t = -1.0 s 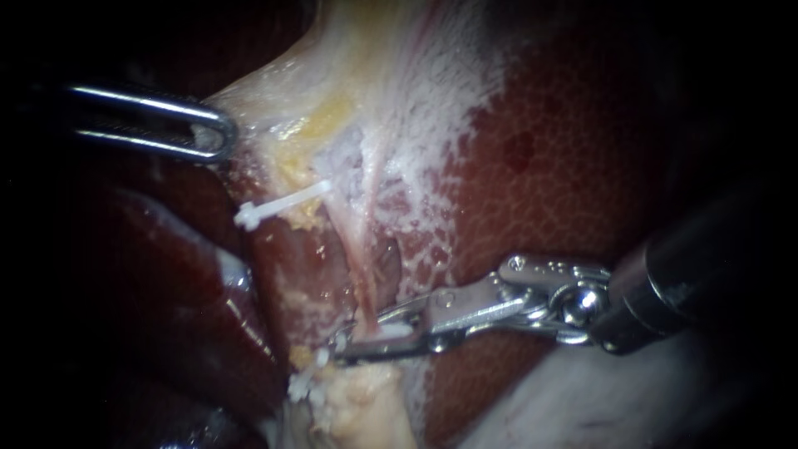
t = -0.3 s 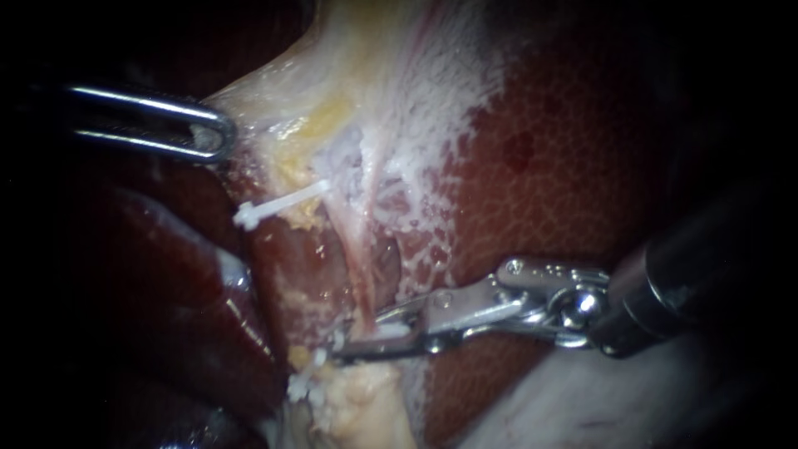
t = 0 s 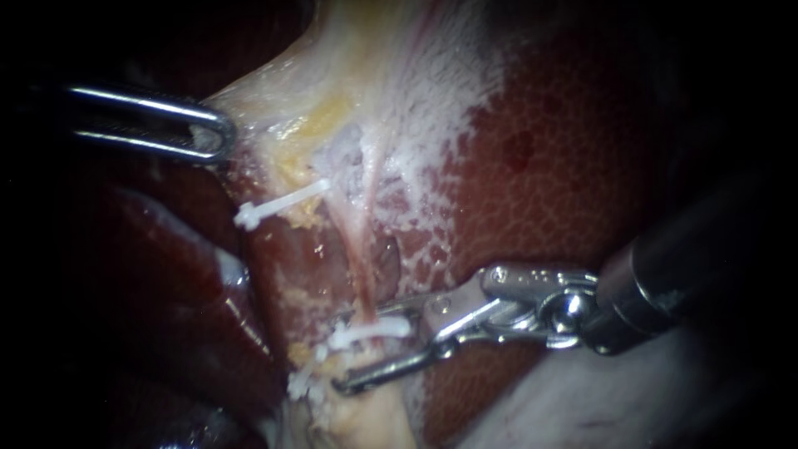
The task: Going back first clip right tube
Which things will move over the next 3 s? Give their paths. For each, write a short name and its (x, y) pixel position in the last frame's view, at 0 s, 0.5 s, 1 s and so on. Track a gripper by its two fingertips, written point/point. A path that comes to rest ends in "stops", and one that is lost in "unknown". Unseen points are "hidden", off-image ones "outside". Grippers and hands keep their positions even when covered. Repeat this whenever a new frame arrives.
pale gallbladder tissue: (342, 110) (342, 110) (344, 114) (345, 116) (346, 117) (352, 120) (357, 123)
white surgical clip: (369, 331) (368, 328) (372, 331) (374, 331) (376, 331) (384, 331) (390, 331)
white surgical clip: (281, 205) (281, 205) (284, 208) (286, 212) (289, 214) (308, 222) (323, 229)
left gripper: (234, 136)/(231, 146) (234, 137)/(231, 147) (237, 142)/(233, 152) (238, 147)/(234, 157) (243, 150)/(240, 160) (270, 164)/(266, 174) (291, 175)/(287, 186)
right gripper: (348, 318)/(335, 388) (352, 302)/(345, 377) (385, 283)/(384, 362) (433, 248)/(443, 335) (465, 235)/(476, 322) (470, 235)/(483, 323) (474, 236)/(487, 323)

